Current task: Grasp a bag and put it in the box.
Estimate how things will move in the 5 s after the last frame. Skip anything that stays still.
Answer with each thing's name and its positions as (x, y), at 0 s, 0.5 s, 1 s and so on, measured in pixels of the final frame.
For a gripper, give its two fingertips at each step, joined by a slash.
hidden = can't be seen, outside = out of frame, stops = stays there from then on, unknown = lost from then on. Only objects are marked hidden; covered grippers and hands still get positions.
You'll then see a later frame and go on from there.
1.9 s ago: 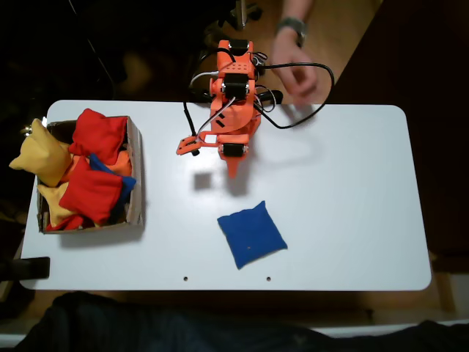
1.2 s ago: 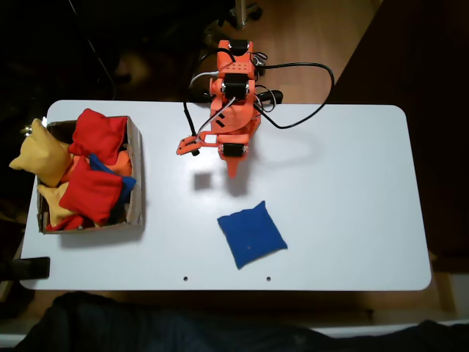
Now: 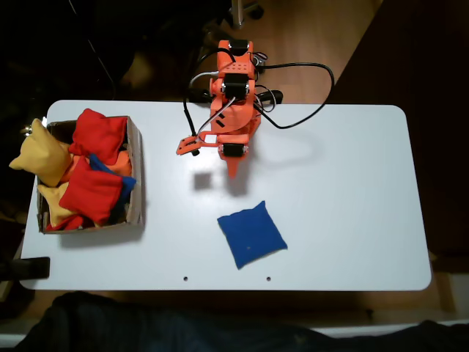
gripper: (232, 177)/(232, 177) (232, 177)/(232, 177) (232, 177)/(232, 177) (233, 177)/(233, 177) (233, 177)/(233, 177) (233, 180)/(233, 183) (236, 180)/(235, 183) (241, 180)/(241, 185) (245, 188)/(244, 193) (253, 198)/(253, 204) (261, 210)/(262, 217)

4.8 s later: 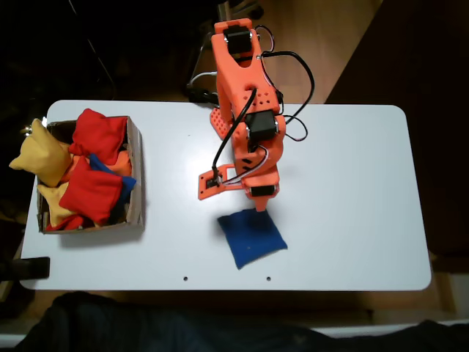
gripper: (260, 204)/(261, 210) (254, 220)/(255, 226) (249, 225)/(249, 232) (249, 231)/(251, 238) (248, 233)/(251, 240) (248, 233)/(257, 257) (245, 225)/(259, 266) (245, 215)/(259, 258) (245, 210)/(259, 251) stops

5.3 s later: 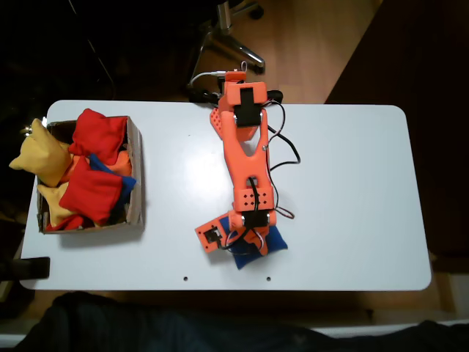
blue bean bag: (251, 235) (252, 235) (253, 234) (250, 227) (253, 220) (253, 218) (227, 212) (185, 194) (129, 162) (85, 137) (72, 130)
gripper: (245, 214)/(263, 253) (245, 217)/(262, 251) (247, 218)/(256, 236) (248, 217)/(253, 226) (253, 214)/(256, 220) (257, 214)/(259, 221) (237, 211)/(238, 219) (190, 189)/(188, 194) (134, 160)/(129, 163) (78, 121)/(71, 121) (53, 104)/(45, 103)

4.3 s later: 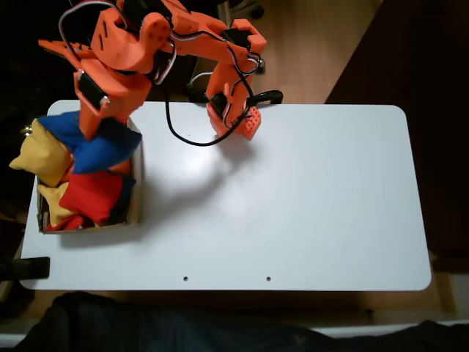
blue bean bag: (92, 141) (78, 134) (65, 127) (52, 120) (59, 130) (67, 141) (74, 151) (77, 152) stops
gripper: (100, 139)/(93, 140) (63, 107)/(55, 106) (46, 105)/(38, 104) (51, 118)/(43, 117) (55, 127)/(48, 127) (65, 141)/(58, 142) (75, 147)/(65, 150) (86, 152)/(57, 163) (102, 148)/(61, 161) (122, 154)/(84, 168) (150, 174)/(115, 189)

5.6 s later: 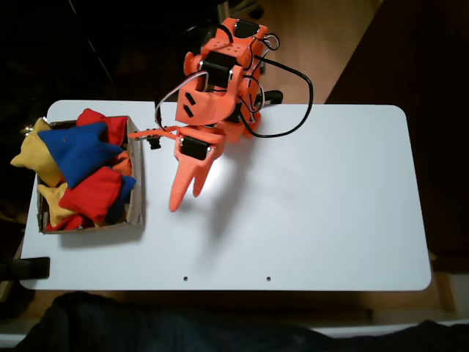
gripper: (195, 196)/(172, 215) (218, 208)/(203, 222) (224, 217)/(216, 225) (225, 213)/(225, 213) (229, 203)/(229, 203) (236, 193)/(236, 193) (241, 185)/(241, 186) (239, 180)/(239, 180) stops

